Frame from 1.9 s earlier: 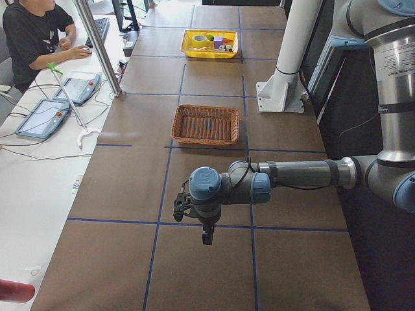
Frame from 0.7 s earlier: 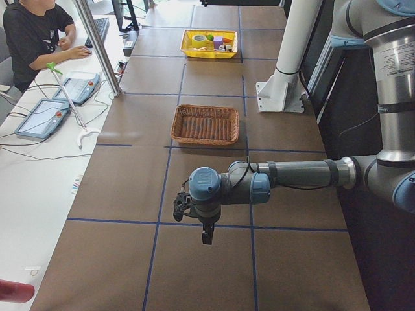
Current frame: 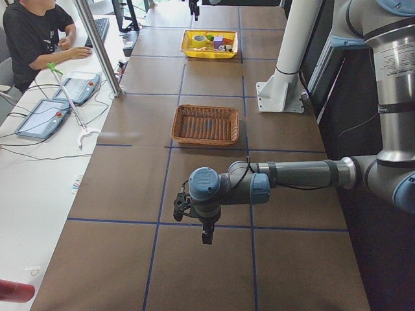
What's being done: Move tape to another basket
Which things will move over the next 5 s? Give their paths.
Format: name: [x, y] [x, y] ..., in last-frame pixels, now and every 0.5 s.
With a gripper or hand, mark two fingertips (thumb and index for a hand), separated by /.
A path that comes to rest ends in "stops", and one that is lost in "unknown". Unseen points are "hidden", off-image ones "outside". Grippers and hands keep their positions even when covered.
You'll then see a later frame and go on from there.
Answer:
yellow tape roll: [199, 41] [199, 41] [199, 41] [199, 41] [197, 39] [196, 37] [193, 35] [189, 36] [185, 38] [191, 35] [198, 32]
robot's left gripper: [210, 238]/[213, 214] [210, 238]/[213, 214] [210, 238]/[213, 214] [210, 238]/[213, 214] [210, 238]/[213, 214] [210, 238]/[213, 214] [205, 231]/[209, 208] [176, 201]/[187, 181] [174, 171]/[182, 153] [179, 133]/[182, 113] [196, 93]/[196, 73]
robot's right gripper: [199, 26]/[195, 21] [198, 36]/[194, 31] [200, 41]/[196, 35] [202, 45]/[198, 39] [202, 46]/[199, 43] [200, 43]/[199, 42] [194, 36]/[193, 35] [188, 37]/[188, 36] [188, 41]/[188, 41] [190, 42]/[190, 43] [200, 41]/[199, 42]

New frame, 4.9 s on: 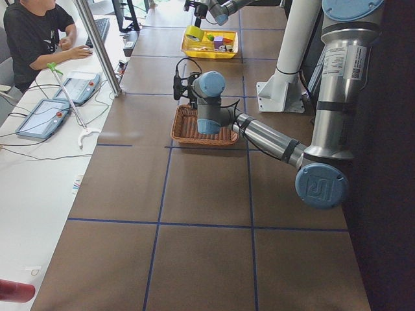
yellow tape roll: [195, 33] [207, 29] [219, 25] [231, 22] [237, 22] [241, 23] stops
robot's left gripper: [190, 103]/[190, 83] [213, 65]/[211, 45] [233, 39]/[230, 20] [237, 32]/[234, 14] [237, 29]/[234, 11] [238, 29]/[235, 11] [239, 28]/[236, 10] [240, 26]/[237, 9] [241, 24]/[237, 9] [239, 17]/[238, 13] [239, 17]/[239, 13]
robot's right gripper: [196, 42]/[196, 43] [209, 39]/[209, 41] [223, 38]/[222, 40] [234, 34]/[233, 37] [240, 38]/[239, 41] [242, 38]/[242, 41] [243, 38]/[242, 41] [243, 39]/[242, 42] [243, 39]/[242, 42] [243, 39]/[243, 42] [244, 34]/[241, 46]

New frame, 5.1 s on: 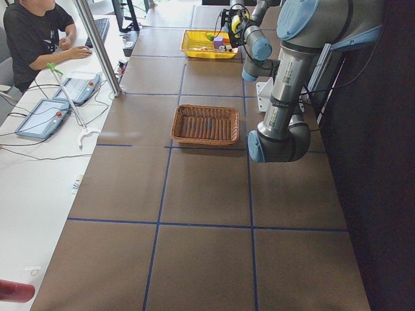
yellow tape roll: [242, 24] [238, 27] [234, 29] [227, 47] [218, 72] [209, 96] [205, 113] [203, 123] stops
hand on the left: [88, 48]/[92, 51] [88, 48]/[92, 51] [88, 48]/[92, 51] [88, 48]/[92, 51] [88, 48]/[92, 51] [88, 48]/[92, 51] [88, 48]/[92, 51] [88, 48]/[92, 51] [88, 48]/[92, 51] [88, 48]/[93, 51] [59, 33]/[65, 34]
robot's left gripper: [239, 17]/[239, 13] [240, 13]/[239, 9] [235, 20]/[234, 16] [224, 42]/[223, 38] [213, 71]/[213, 67] [206, 95]/[206, 91] [203, 114]/[204, 111] [203, 121]/[204, 116] [199, 122]/[203, 112] [182, 142]/[192, 130] [170, 185]/[183, 169]
robot's right gripper: [244, 31]/[241, 47] [242, 31]/[239, 46] [233, 28]/[231, 41] [213, 22]/[214, 30] [201, 23]/[204, 26] [196, 30]/[196, 28] [197, 21]/[195, 15] [202, 14]/[198, 9] [204, 15]/[200, 9] [210, 10]/[206, 5] [218, 6]/[214, 1]

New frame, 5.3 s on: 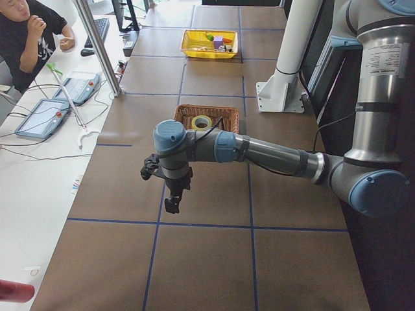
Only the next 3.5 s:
hand on the left: [30, 18]/[37, 17] [17, 22]/[24, 20] [22, 25]/[26, 21] [27, 24]/[30, 21] [30, 23]/[32, 20] [31, 24]/[34, 21] [32, 24]/[36, 22] [33, 24]/[38, 23]
hand on the right: [60, 41]/[61, 45] [45, 40]/[48, 44] [35, 52]/[37, 56] [34, 56]/[35, 61] stops
robot's left gripper: [176, 210]/[187, 189] [198, 232]/[204, 208] [205, 239]/[210, 215] [209, 241]/[214, 216] [210, 241]/[215, 217] stops

